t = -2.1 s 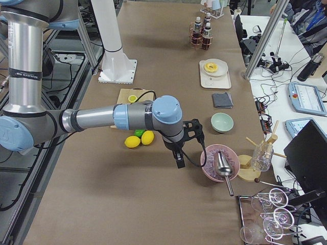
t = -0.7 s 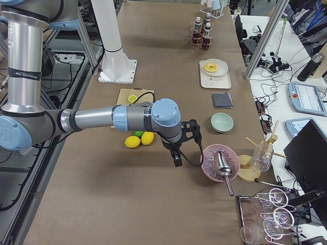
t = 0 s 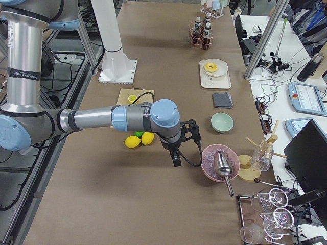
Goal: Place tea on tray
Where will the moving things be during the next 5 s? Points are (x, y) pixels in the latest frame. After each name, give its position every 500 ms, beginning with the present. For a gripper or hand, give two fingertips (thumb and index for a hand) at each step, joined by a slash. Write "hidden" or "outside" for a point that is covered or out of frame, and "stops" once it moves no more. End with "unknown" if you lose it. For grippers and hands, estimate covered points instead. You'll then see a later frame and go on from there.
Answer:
robot's left gripper: outside outside outside outside outside outside outside (189, 4)/(189, 7) (197, 14)/(196, 18) (199, 18)/(198, 22) (199, 19)/(198, 23)

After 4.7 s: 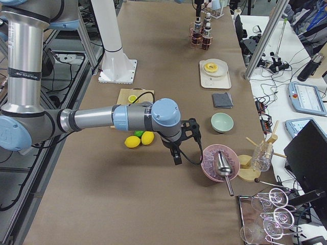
tea bottle with white cap: (197, 31) (197, 31) (197, 26) (195, 24) (188, 34) (180, 45) (174, 53) (171, 58) (168, 61) stops
robot's left gripper: (199, 19)/(198, 23) (199, 20)/(198, 22) (199, 17)/(199, 19) (199, 7)/(198, 9) (196, 4)/(195, 6) (183, 26)/(183, 28) (174, 44)/(174, 46) (170, 49)/(170, 52) (169, 50)/(168, 53) stops

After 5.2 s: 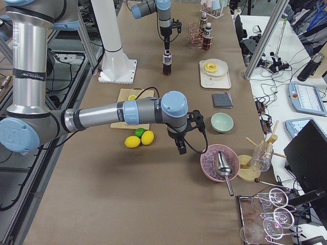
tea bottle with white cap: (167, 63) (167, 63) (167, 63) (167, 63) (167, 63) (167, 63) (167, 63) (170, 61) (180, 62) (197, 66) (214, 71)
robot's left gripper: (168, 48)/(168, 54) (178, 34)/(177, 40) (187, 17)/(187, 23) (191, 8)/(190, 14) (192, 7)/(191, 12) (192, 5)/(190, 10) (191, 5)/(190, 10) (191, 5)/(190, 9) outside/(187, 5) outside outside
robot's right gripper: (176, 134)/(181, 151) (191, 103)/(195, 117) (190, 70)/(191, 81) (175, 50)/(174, 60) (167, 46)/(166, 54) (168, 49)/(166, 55) (168, 50)/(167, 54) (168, 50)/(168, 53) (183, 48)/(183, 51) (214, 53)/(214, 56) (224, 59)/(225, 62)

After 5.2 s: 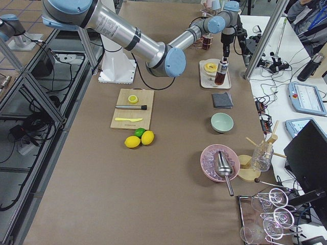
human hand: outside outside outside (319, 3)/(322, 3) (317, 4)/(319, 6) (316, 6)/(317, 9) (305, 9)/(305, 12) (289, 15)/(288, 16) (286, 16)/(283, 17) stops
robot's right gripper: (224, 58)/(225, 61) (223, 59)/(223, 62) (222, 60)/(222, 63) (221, 59)/(222, 64) (221, 53)/(222, 62) (214, 67)/(217, 77) (206, 102)/(212, 115) (190, 138)/(196, 155) (185, 145)/(191, 163) stops

